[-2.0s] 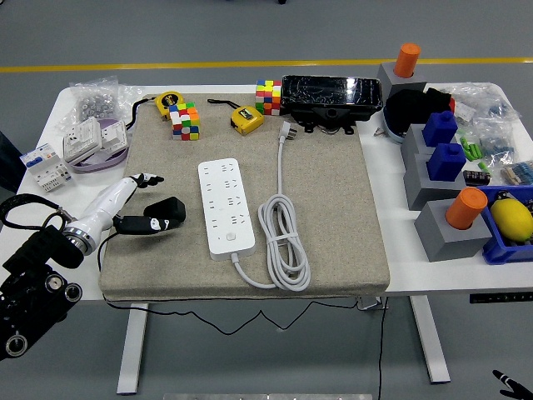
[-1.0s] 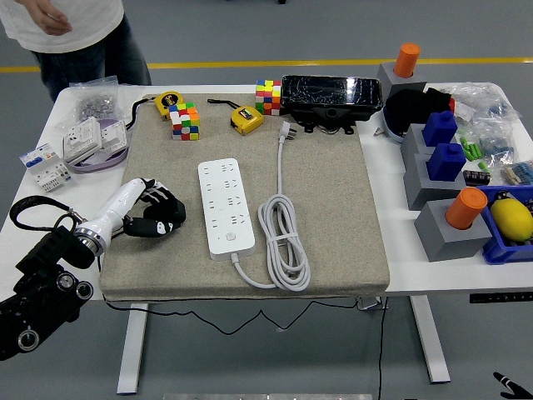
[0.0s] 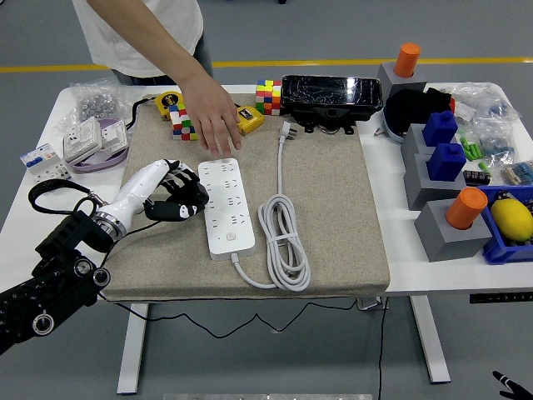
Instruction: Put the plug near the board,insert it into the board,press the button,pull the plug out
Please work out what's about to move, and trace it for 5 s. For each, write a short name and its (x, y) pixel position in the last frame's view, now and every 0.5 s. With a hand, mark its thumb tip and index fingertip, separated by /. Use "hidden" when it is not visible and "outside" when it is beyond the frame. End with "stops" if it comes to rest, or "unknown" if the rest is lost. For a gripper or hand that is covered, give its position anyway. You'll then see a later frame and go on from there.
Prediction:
black power adapter plug: (188, 198) (196, 200) (196, 200) (195, 201) (192, 200) (192, 202) (193, 203) (192, 205) (192, 207) (192, 209) (192, 211)
left robot hand: (196, 209)/(199, 180) (204, 209)/(208, 182) (204, 211)/(208, 184) (204, 212)/(209, 185) (201, 212)/(207, 185) (200, 214)/(207, 188) (202, 216)/(209, 189) (199, 217)/(207, 191) (202, 216)/(209, 187) (207, 215)/(207, 170) (194, 215)/(189, 168)
human hand on the left: (239, 121)/(239, 148) (243, 134)/(238, 165) (242, 136)/(238, 165) (242, 136)/(238, 165) (242, 165)/(202, 177) (230, 160)/(193, 182) (229, 161)/(192, 183) (229, 161)/(192, 185) (228, 161)/(192, 187) (231, 159)/(199, 185) (239, 146)/(231, 172)

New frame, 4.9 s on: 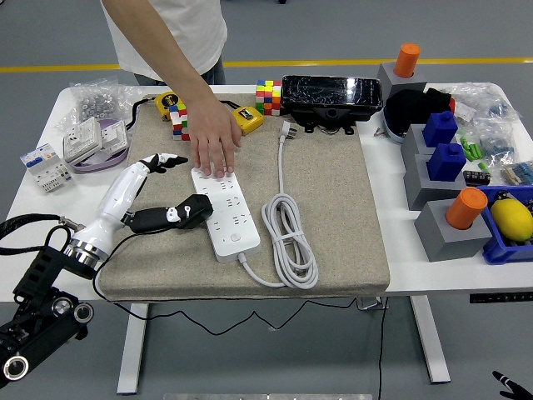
black power adapter plug: (192, 211) (192, 211) (194, 207) (198, 205) (202, 206) stops
left robot hand: (190, 209)/(187, 160) (211, 240)/(195, 201) (220, 235)/(202, 195) (230, 233)/(214, 192) (241, 234)/(229, 195) (246, 236)/(235, 197) (254, 236)/(244, 199) (256, 230)/(246, 194) (261, 243)/(253, 205) (252, 272)/(252, 224) (242, 278)/(242, 234)
human hand on the left: (240, 146)/(231, 172) (236, 148)/(231, 175) (236, 149)/(232, 175) (236, 151)/(233, 175) (236, 156)/(233, 174) (235, 153)/(233, 175) (236, 153)/(233, 175) (236, 153)/(232, 175) (235, 155)/(230, 177) (232, 163)/(217, 186) (232, 162)/(217, 185)

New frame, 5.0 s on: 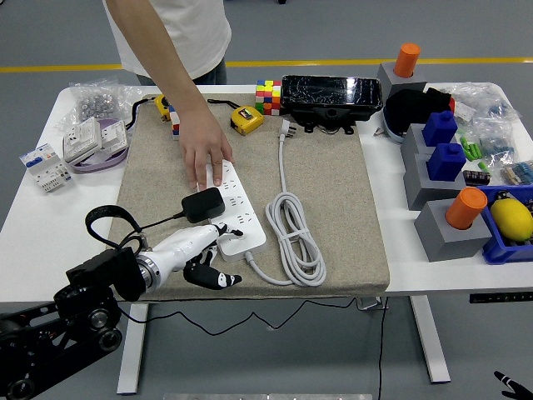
left robot hand: (242, 278)/(242, 234) (240, 281)/(242, 237) (261, 243)/(257, 214) (261, 227)/(255, 204) (260, 233)/(254, 210) (253, 251)/(248, 223) (247, 265)/(243, 233) (247, 267)/(243, 235) (248, 269)/(245, 236) (249, 200)/(242, 179) (217, 191)/(208, 168)

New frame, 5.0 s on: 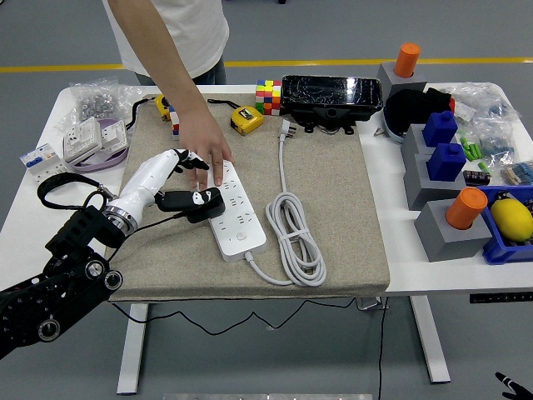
black power adapter plug: (203, 204) (203, 204) (204, 204) (202, 200) (186, 194) (172, 203) (163, 209) stops
left robot hand: (217, 191)/(208, 168) (222, 218)/(210, 181) (223, 218)/(214, 187) (215, 213)/(215, 183) (198, 205)/(198, 172) (187, 213)/(183, 180) (181, 199)/(169, 166) (175, 152)/(158, 127) (157, 117)/(144, 102) (146, 108)/(134, 95) (148, 111)/(136, 97)
right robot hand: (496, 374)/(503, 394) (496, 373)/(502, 392) (496, 373)/(503, 393) (496, 373)/(503, 393) (496, 373)/(503, 393) (496, 373)/(502, 393) (496, 374)/(502, 394) (498, 372)/(505, 392) (502, 366)/(507, 386) stops

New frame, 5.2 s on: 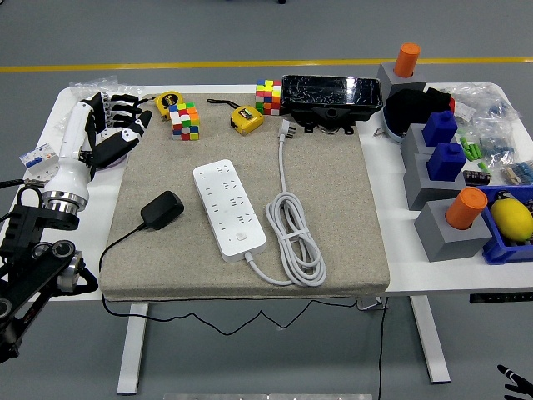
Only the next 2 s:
left robot hand: (150, 112)/(138, 99) (155, 117)/(146, 103) (156, 119)/(146, 106) (149, 127)/(139, 115) (150, 141)/(141, 130)
right robot hand: (498, 367)/(505, 386) (501, 369)/(509, 388) (502, 371)/(510, 390) (500, 382)/(506, 398) (499, 395)/(505, 398)

